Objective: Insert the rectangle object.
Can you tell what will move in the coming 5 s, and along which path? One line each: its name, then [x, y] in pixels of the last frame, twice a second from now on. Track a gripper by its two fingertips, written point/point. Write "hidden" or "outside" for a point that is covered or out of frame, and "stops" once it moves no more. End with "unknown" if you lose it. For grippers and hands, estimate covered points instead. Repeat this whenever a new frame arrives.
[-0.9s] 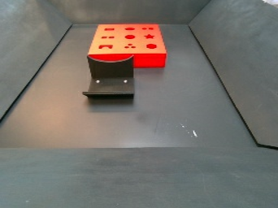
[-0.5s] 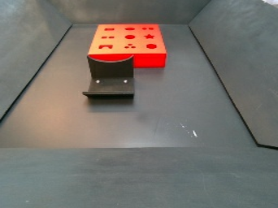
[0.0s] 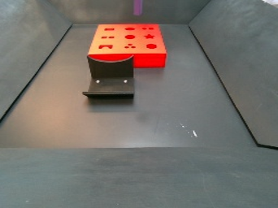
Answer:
purple rectangular peg: [138, 6] [136, 8] [134, 10] [129, 9] [118, 8] [114, 10] [109, 13] [107, 14] [108, 14] [109, 16] [109, 21]
robot gripper: outside outside [138, 2]/[132, 0] [133, 1]/[129, 0] outside outside [108, 8]/[109, 6] [106, 9]/[107, 7] [107, 10]/[109, 8] [108, 13]/[109, 11] [109, 21]/[110, 18]

